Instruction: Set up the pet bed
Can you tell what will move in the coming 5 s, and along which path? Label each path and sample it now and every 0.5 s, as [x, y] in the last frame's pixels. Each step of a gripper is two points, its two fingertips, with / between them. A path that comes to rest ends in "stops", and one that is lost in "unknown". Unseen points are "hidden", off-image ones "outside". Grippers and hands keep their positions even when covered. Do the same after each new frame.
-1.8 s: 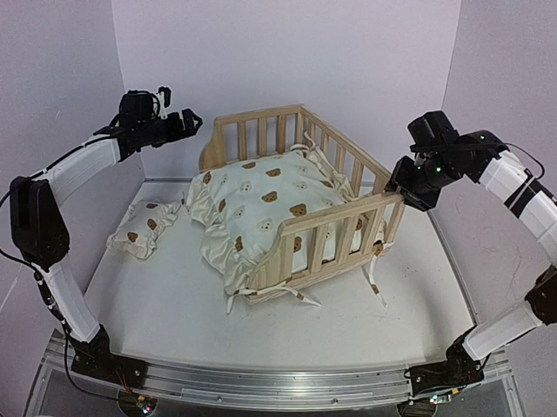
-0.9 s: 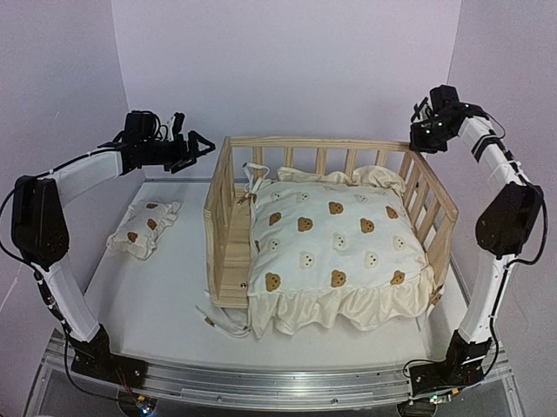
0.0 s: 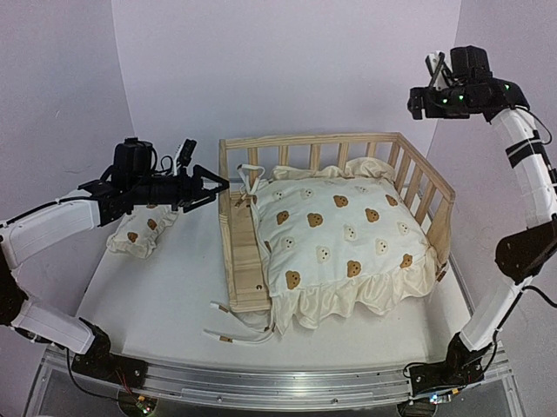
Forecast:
wooden pet bed frame: [336, 222] [345, 228] [357, 242] stops
large bear-print cushion with ties: [342, 241] [357, 246] [381, 256] stops
robot's left gripper: [215, 195]/[228, 185] [243, 206]/[253, 200] [243, 217]/[260, 215] [199, 214]/[210, 204] [215, 213]/[223, 206] [224, 206]/[231, 200] [239, 202]/[245, 205] [255, 193]/[256, 204] [264, 204]/[264, 213] [262, 212]/[262, 212] [248, 200]/[248, 200]
robot's right gripper: [408, 107]/[441, 107] [313, 181]/[340, 178] [289, 200]/[307, 196] [278, 207]/[284, 206] [276, 206]/[282, 207] [267, 205]/[275, 207] [284, 197]/[298, 201] [289, 199]/[304, 201] [288, 200]/[302, 202] [287, 201]/[301, 203] [278, 209]/[295, 205]

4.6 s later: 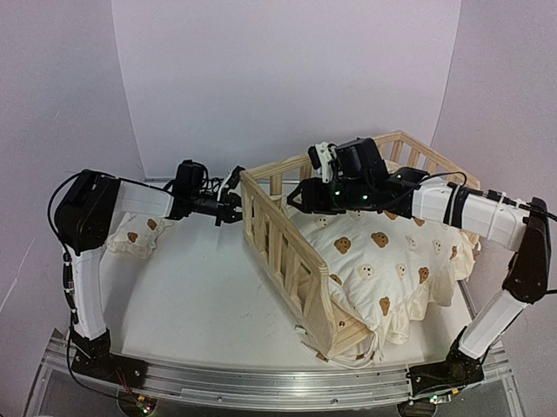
robot's left gripper: [258, 212]/[258, 213] [248, 202]/[248, 202] [248, 209]/[248, 209] [247, 209]/[247, 209] [247, 208]/[247, 208] [246, 206]/[246, 206] [248, 211]/[247, 212] [238, 225]/[238, 225] [235, 215]/[239, 217] [243, 207]/[243, 209] [234, 202]/[234, 203]
robot's right gripper: [288, 201]/[302, 203] [272, 213]/[285, 206] [265, 222]/[272, 215] [263, 211]/[267, 206] [259, 214]/[268, 205] [260, 211]/[266, 206] [279, 214]/[280, 213] [287, 222]/[287, 222] [293, 211]/[293, 211] [293, 212]/[293, 212] [289, 216]/[289, 216]

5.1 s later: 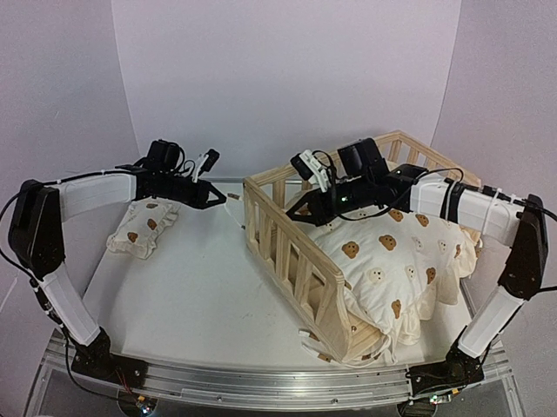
wooden pet bed frame: [361, 246] [361, 246] [361, 246] [361, 246] [361, 246] [361, 246] [360, 246] [354, 240] [345, 224] [347, 206] [358, 203]
large bear-print cushion with ties: [386, 260] [386, 260] [386, 260] [386, 260] [386, 260] [385, 260] [383, 261] [378, 255] [369, 233] [359, 209] [365, 208]
robot's left gripper: [224, 200]/[225, 200] [207, 217]/[219, 219] [223, 221]/[231, 231] [247, 230]/[253, 237] [227, 259]/[228, 260] [213, 279]/[214, 279] [202, 297]/[202, 297] [193, 293]/[193, 293] [226, 314]/[227, 314] [252, 348]/[259, 355] [230, 256]/[248, 263]
robot's right gripper: [288, 217]/[288, 217] [277, 211]/[278, 211] [267, 220]/[267, 220] [266, 219]/[266, 219] [287, 216]/[306, 211] [262, 212]/[292, 197] [255, 219]/[271, 203] [252, 214]/[263, 203] [278, 211]/[282, 199] [303, 223]/[302, 212] [321, 227]/[321, 221]

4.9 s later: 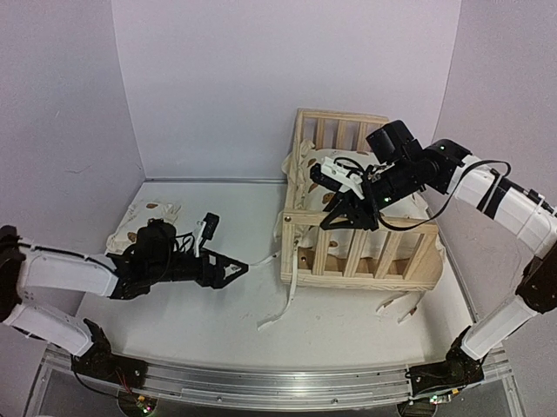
wooden pet bed frame: [359, 203] [358, 204] [357, 204] [356, 206] [356, 208] [356, 209] [358, 210] [361, 209] [368, 207] [375, 201] [379, 197]
robot's left gripper: [229, 260]/[246, 267] [271, 248]/[277, 258] [277, 267]/[277, 268] [279, 274]/[279, 274] [279, 285]/[279, 285] [279, 291]/[279, 291] [279, 289]/[279, 289] [284, 290]/[284, 290] [294, 293]/[294, 293] [302, 285]/[302, 285] [303, 286]/[303, 286]
robot's right gripper: [321, 227]/[321, 221] [321, 227]/[321, 221] [315, 227]/[316, 221] [313, 227]/[314, 221] [313, 228]/[314, 222] [312, 228]/[313, 222] [314, 227]/[327, 211] [352, 206]/[377, 182] [328, 261]/[355, 236] [341, 240]/[375, 222] [325, 295]/[350, 263]

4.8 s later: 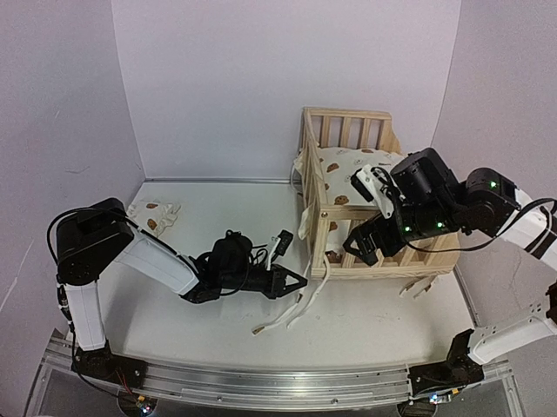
robot's left gripper: [305, 284]/[306, 284] [295, 285]/[295, 285] [294, 284]/[294, 284] [289, 283]/[289, 283] [288, 287]/[288, 287] [281, 314]/[283, 316] [273, 302]/[283, 310] [287, 302]/[292, 306] [280, 310]/[280, 310] [286, 323]/[286, 323] [284, 323]/[284, 324]
robot's right gripper: [345, 248]/[376, 226] [325, 336]/[341, 298] [310, 345]/[307, 312] [295, 333]/[294, 311] [291, 320]/[291, 319] [290, 282]/[290, 281] [293, 278]/[293, 278] [293, 271]/[294, 271] [292, 252]/[292, 252] [272, 226]/[273, 226] [251, 256]/[270, 241]

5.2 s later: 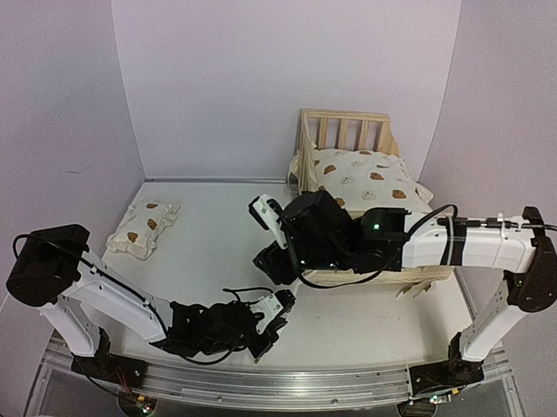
robot's left gripper: [284, 323]/[284, 324] [284, 318]/[284, 319] [282, 313]/[283, 313] [274, 309]/[274, 310] [271, 307]/[272, 307] [275, 315]/[275, 316] [274, 301]/[284, 315] [293, 266]/[304, 279] [304, 271]/[305, 272] [309, 278]/[309, 279] [309, 280]/[310, 280]
robot's right gripper: [256, 262]/[276, 245] [302, 307]/[315, 288] [286, 313]/[299, 297] [267, 296]/[278, 285] [272, 295]/[279, 290] [310, 295]/[311, 295] [320, 295]/[320, 295] [316, 296]/[316, 296] [313, 290]/[314, 290] [313, 281]/[314, 281] [304, 277]/[305, 277]

